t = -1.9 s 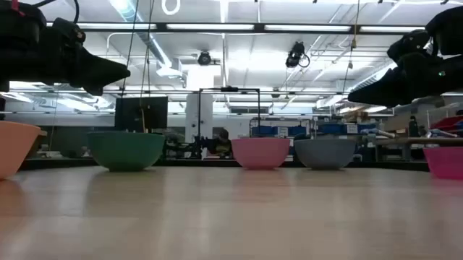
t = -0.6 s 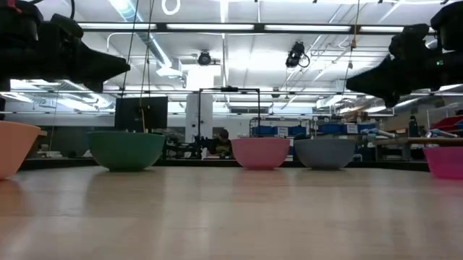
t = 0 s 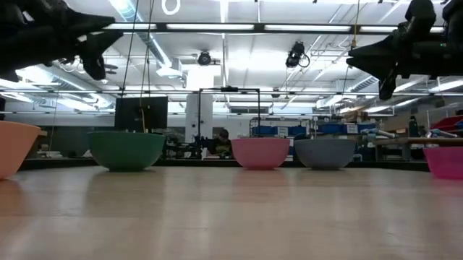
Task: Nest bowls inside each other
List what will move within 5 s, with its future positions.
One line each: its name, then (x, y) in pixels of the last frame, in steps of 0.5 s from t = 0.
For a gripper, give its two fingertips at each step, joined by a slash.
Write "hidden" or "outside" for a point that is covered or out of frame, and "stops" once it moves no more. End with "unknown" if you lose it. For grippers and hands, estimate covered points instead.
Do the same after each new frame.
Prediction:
robot's left gripper: (122, 32)/(114, 20) (87, 64)/(79, 46) outside outside (64, 2)/outside (50, 82)/(48, 61) (99, 22)/(91, 2) (111, 29)/(103, 15) (98, 66)/(92, 59) (50, 57)/(33, 42) outside
robot's right gripper: (349, 56)/(347, 61) (350, 54)/(348, 60) (353, 43)/(350, 49) stops

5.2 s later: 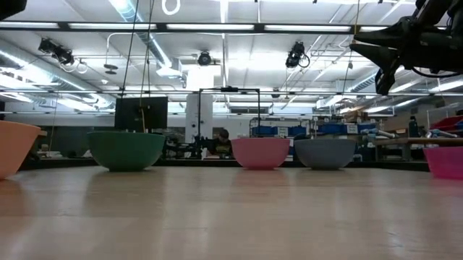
beige bowl: hidden hidden hidden hidden (240, 137) (236, 140) (233, 147) (238, 152) stops
robot's left gripper: outside outside outside outside (239, 122)/(239, 122) (234, 139)/(234, 139) (231, 148)/(229, 150) (226, 114)/(225, 114) (139, 71)/(129, 66) (29, 97)/(2, 94) (23, 138)/(1, 143)
robot's right gripper: (354, 39)/(351, 46) (354, 38)/(351, 45) (356, 36)/(353, 43) (357, 36)/(353, 42) (363, 30)/(358, 37) (362, 38)/(358, 45) (361, 44)/(357, 51) (359, 52)/(355, 59) (359, 59)/(356, 66) (358, 57)/(355, 64) (355, 57)/(352, 63)

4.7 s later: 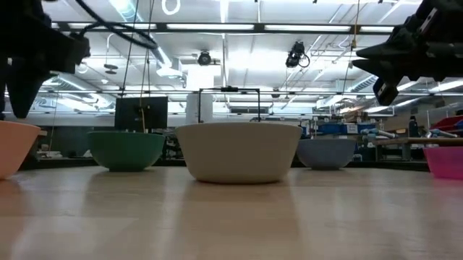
beige bowl: (238, 152) (238, 152) (238, 152) (238, 152) (238, 152) (238, 152) (248, 152) (260, 153) (255, 153) (248, 152) (248, 152)
orange bowl: (10, 149) (18, 149) (19, 149) (20, 149) (42, 146) (64, 143) (147, 115) (219, 86) (241, 109) (248, 140) (248, 141)
robot's left gripper: (19, 118)/outside (30, 140)/(12, 145) (46, 125)/(32, 129) (56, 139)/(43, 144) (55, 143)/(54, 143) (94, 115)/(94, 115) (146, 72)/(146, 72) (208, 81)/(208, 81) (233, 105)/(233, 105) (229, 117)/(231, 114) (215, 89)/(220, 84)
robot's right gripper: (356, 56)/(353, 62) (355, 57)/(352, 64) (354, 60)/(352, 67) (354, 60)/(352, 66) (354, 60)/(352, 66) (354, 59)/(352, 65) (354, 59)/(352, 65) (354, 59)/(352, 65) (356, 58)/(353, 64) (353, 71)/(351, 77) (344, 89)/(345, 100)

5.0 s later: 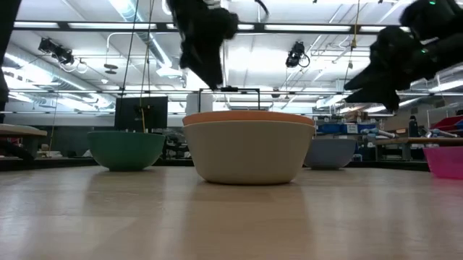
beige bowl: (248, 152) (248, 152) (248, 152) (248, 152) (248, 152) (242, 151) stops
orange bowl: (248, 141) (248, 141) (248, 141) (248, 141) (248, 141) (242, 140) stops
gray bowl: (325, 154) (325, 154) (325, 154) (334, 154) (328, 148) (313, 147) (311, 151) (308, 134) (300, 104) (283, 78) (253, 88)
robot's left gripper: (215, 89)/(220, 84) (166, 61)/(171, 59) (138, 41)/(144, 38) (119, 26)/(124, 23) (115, 21)/(120, 17) (94, 49)/(100, 47) (96, 54)/(101, 51) stops
robot's right gripper: (344, 89)/(345, 100) (320, 114)/(324, 118) (316, 140)/(320, 140) (326, 142)/(326, 142) (326, 140)/(326, 140) (293, 67)/(293, 67) (326, 101)/(325, 104) (331, 148)/(328, 148) (315, 128)/(315, 128) (281, 42)/(281, 42) (253, 54)/(252, 59)

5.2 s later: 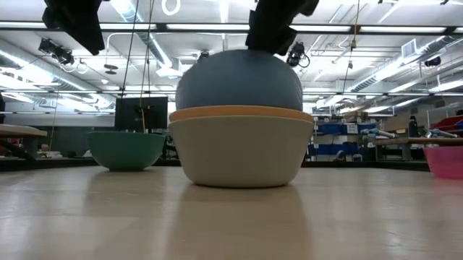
gray bowl: (239, 101) (241, 117) (243, 130) (243, 130) (243, 130) (243, 130) (241, 130) (238, 128) (242, 128) stops
green bowl: (126, 150) (126, 150) (126, 150) (127, 151) (131, 142) (186, 79) (221, 58) (235, 68) (242, 91) stops
robot's left gripper: (97, 55)/(102, 51) (101, 79)/(103, 79) (116, 107)/(116, 113) (117, 134)/(116, 139) (120, 145)/(119, 145) (183, 71)/(183, 71) (207, 49)/(207, 49) (238, 2)/outside (208, 37)/(206, 19) outside outside
robot's right gripper: (250, 44)/(248, 62) outside/(253, 2) outside outside outside outside outside (352, 5)/(353, 15) (321, 30)/(322, 41) (286, 89)/(287, 95) (260, 117)/(263, 121)

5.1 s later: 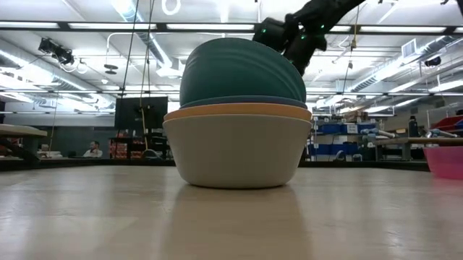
green bowl: (242, 92) (242, 92) (242, 92) (242, 92) (242, 92) (242, 92) (240, 91) (236, 96) (235, 104) (236, 110) (236, 110)
light pink bowl: hidden hidden hidden hidden (256, 78) (252, 69) (248, 72) (242, 80) (237, 90) (237, 94) (237, 94)
robot's left gripper: outside outside outside outside outside outside outside (222, 50)/(230, 36) (198, 75)/(202, 68) (193, 21)/(199, 10) outside
robot's right gripper: (258, 121)/(261, 125) (260, 136)/(265, 141) (265, 144)/(266, 145) (263, 127)/(263, 127) (258, 34)/(258, 34) (250, 28)/(250, 29) outside outside outside outside/(435, 13) outside

